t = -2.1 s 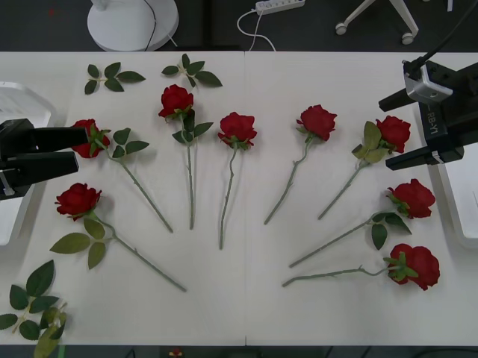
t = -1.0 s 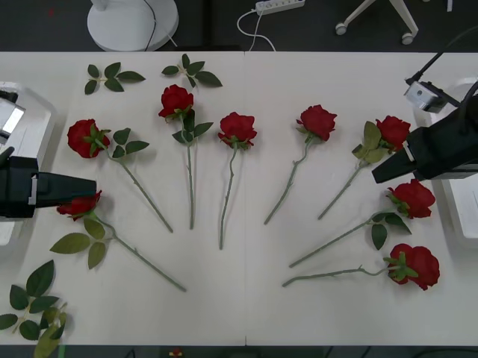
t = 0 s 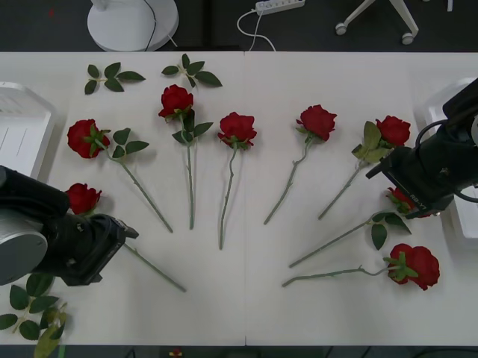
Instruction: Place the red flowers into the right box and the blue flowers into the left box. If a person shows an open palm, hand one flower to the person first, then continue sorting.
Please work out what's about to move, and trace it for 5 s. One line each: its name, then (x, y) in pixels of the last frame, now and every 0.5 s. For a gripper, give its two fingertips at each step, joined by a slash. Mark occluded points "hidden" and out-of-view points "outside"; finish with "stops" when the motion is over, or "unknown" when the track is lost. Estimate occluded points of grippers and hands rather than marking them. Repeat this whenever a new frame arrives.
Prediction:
red rose with light green leaves: (109, 234) (109, 234) (109, 234) (109, 234) (112, 233) (116, 232) (120, 205) (133, 146) (188, 103) (254, 65) (306, 34)
red rose with dark green leaves: (373, 220) (373, 220) (373, 220) (372, 221) (373, 223) (374, 225) (386, 197) (427, 137) hidden hidden hidden
robot's left gripper: (133, 236)/(102, 274) (136, 234)/(106, 268) (144, 235)/(114, 265) (146, 236)/(115, 264) (138, 244)/(124, 257) (132, 249)/(131, 250) (113, 235)/(112, 236) (134, 182)/(133, 182) (233, 106)/(231, 106) (310, 65)/(308, 66) (327, 55)/(324, 56)
robot's right gripper: (371, 177)/(406, 212) (367, 190)/(400, 220) (368, 205)/(399, 234) (359, 216)/(390, 244) (355, 215)/(385, 243) (368, 222)/(374, 229) (357, 203)/(358, 205) (400, 128)/(402, 128) outside outside outside

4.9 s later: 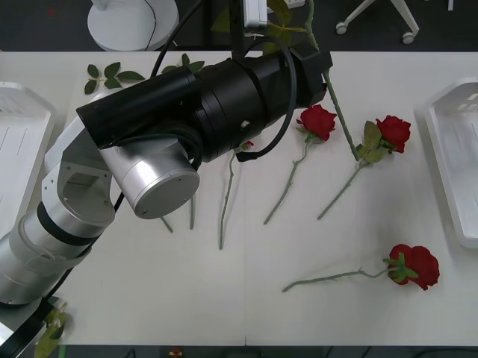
red rose with light green leaves: (306, 34) (306, 34) (306, 35) (307, 35) (307, 36) (307, 36) (308, 37) (308, 40) (307, 44) (363, 62) hidden
robot's left gripper: (327, 55)/(325, 56) (326, 55)/(324, 56) (327, 57)/(325, 57) (327, 57)/(325, 57) (328, 57)/(326, 58) (328, 58)/(326, 58) (328, 57)/(326, 58) (335, 56)/(317, 61) (353, 52)/(303, 64) (314, 65)/(267, 81) (215, 127)/(176, 151)
robot's right gripper: outside outside (449, 140)/(473, 117) (392, 134)/(393, 122) (362, 159)/(357, 143) (313, 159)/(314, 144) (310, 155)/(310, 152) (309, 157)/(309, 156) (312, 159)/(312, 158) (386, 164)/(387, 163) outside

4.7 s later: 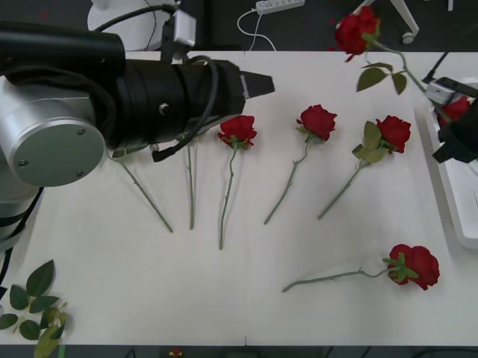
red rose with light green leaves: (400, 73) hidden hidden hidden hidden hidden (475, 129) hidden hidden (476, 130) (476, 130)
red rose with dark green leaves: (116, 163) (116, 163) (116, 163) (116, 163) (116, 163) (116, 163) (119, 163) (141, 134) (187, 85) (248, 44) (279, 21)
robot's left gripper: (269, 84)/(226, 105) (187, 132)/(149, 153) (145, 153)/(107, 171) (147, 169)/(110, 183) (155, 181)/(119, 191) (149, 180)/(124, 187) (136, 180)/(134, 181) (144, 163)/(142, 163) (209, 99)/(208, 99) (277, 60)/(275, 60) (306, 41)/(303, 41)
robot's right gripper: (436, 157)/(438, 156) outside outside outside outside outside outside (442, 146)/outside (371, 141)/(405, 167) (348, 150)/(380, 174) (378, 145)/(411, 156)

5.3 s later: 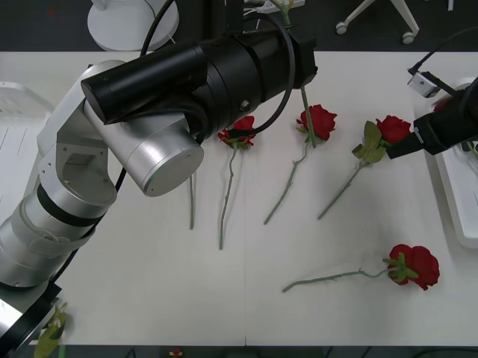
red rose with dark green leaves: (289, 16) (289, 16) (289, 16) (289, 16) (288, 17) (287, 18) (285, 21) (288, 29) (363, 59) (448, 62) hidden
robot's left gripper: (310, 35)/(308, 36) (310, 35)/(308, 35) (310, 35)/(308, 35) (311, 35)/(308, 35) (311, 35)/(308, 35) (309, 35)/(307, 35) (320, 33)/(297, 36) (338, 32)/(283, 37) (311, 37)/(259, 50) (227, 90)/(184, 100) (199, 139)/(160, 140)
robot's right gripper: (390, 153)/(411, 143) (391, 126)/(387, 120) (357, 127)/(353, 112) (315, 136)/(319, 122) (285, 140)/(292, 126) (282, 140)/(284, 138) (280, 140)/(281, 140) (288, 148)/(288, 148) (382, 155)/(383, 155) outside outside

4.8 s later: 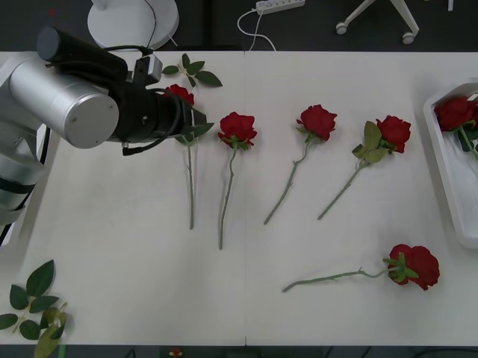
red rose with dark green leaves: (187, 145) (187, 145) (187, 145) (186, 145) (184, 144) (171, 123) (158, 102) (155, 72) (221, 32) (295, 12) (318, 9)
green leaf sprig: (191, 72) (191, 72) (191, 72) (191, 72) (191, 72) (186, 75) (182, 78) (178, 81) hidden (178, 81) (178, 81)
robot's left gripper: (202, 120)/(163, 128) (195, 157)/(158, 153) (203, 171)/(167, 167) (202, 175)/(168, 166) (190, 169)/(180, 167) (185, 165)/(183, 165) (147, 140)/(145, 140) (157, 114)/(155, 113) (225, 60)/(223, 60) (317, 27)/(314, 28) (334, 23)/(331, 24)
robot's right gripper: outside outside outside outside outside (462, 144)/outside (362, 130)/(394, 162) (343, 152)/(377, 176) (338, 157)/(371, 179) (341, 166)/(374, 186) (351, 166)/(367, 176)

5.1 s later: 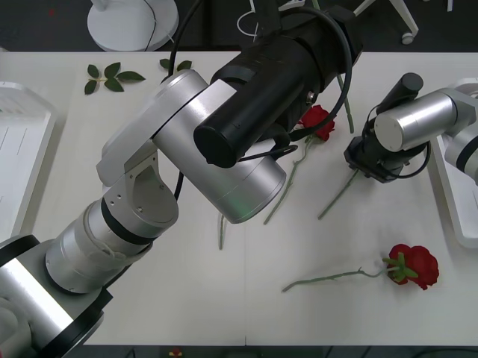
red rose with light green leaves: (368, 158) (364, 160) (381, 139) (471, 97) hidden hidden hidden hidden hidden hidden hidden
robot's right gripper: (354, 166)/(365, 173) (358, 168)/(359, 169) (375, 144)/(377, 145) (473, 110)/(475, 110) outside outside outside outside (415, 135)/(427, 114) (405, 118)/(401, 108) (435, 113)/(425, 103)

